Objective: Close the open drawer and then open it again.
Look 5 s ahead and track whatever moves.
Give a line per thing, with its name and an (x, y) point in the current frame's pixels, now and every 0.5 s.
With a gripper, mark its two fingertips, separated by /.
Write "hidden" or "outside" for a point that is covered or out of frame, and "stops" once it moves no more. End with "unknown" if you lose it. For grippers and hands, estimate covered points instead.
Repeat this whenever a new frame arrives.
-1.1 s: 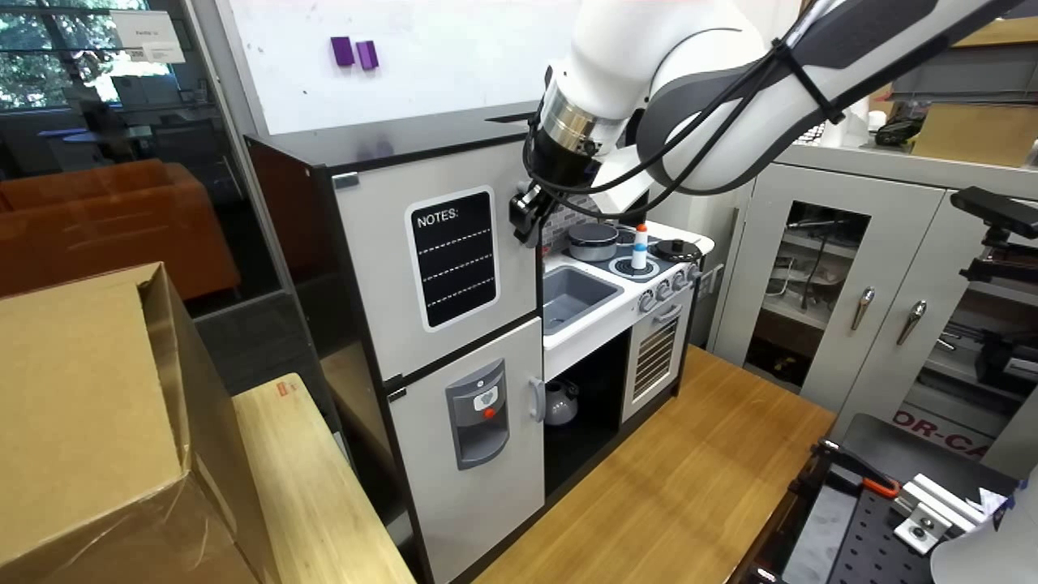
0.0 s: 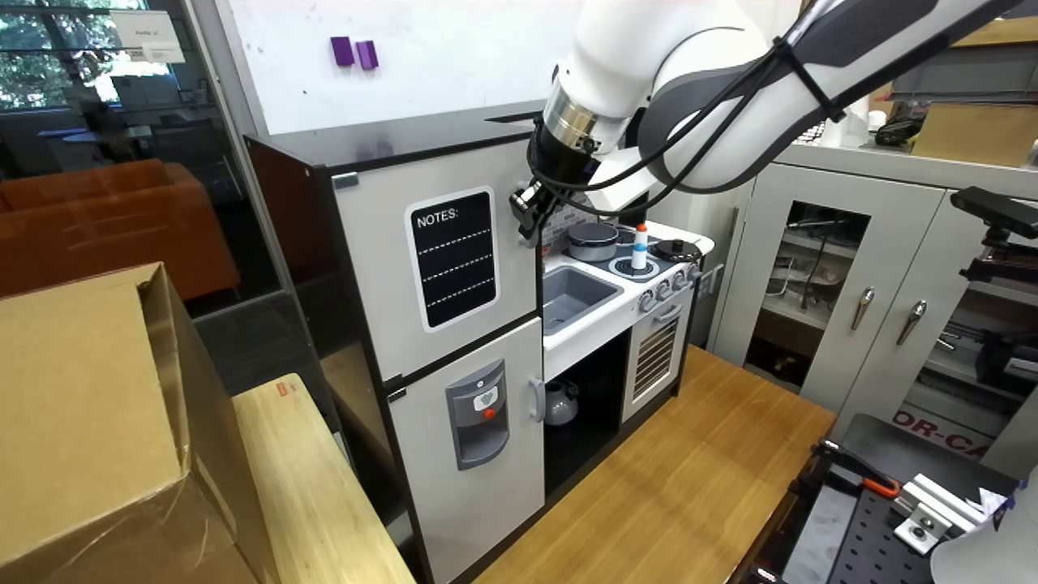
grey toy freezer door with notes chalkboard: (449, 250) (456, 253) (464, 260) (468, 268) (472, 276) (460, 284) (461, 306) (452, 303) stops
gripper: (535, 227)/(525, 233) (546, 232)/(537, 239) (561, 243)/(551, 250) (570, 254)/(560, 263) (576, 272)/(565, 282) (540, 255)/(526, 268) (441, 106)/(422, 115) (439, 92)/(412, 103) (450, 88)/(408, 105) stops

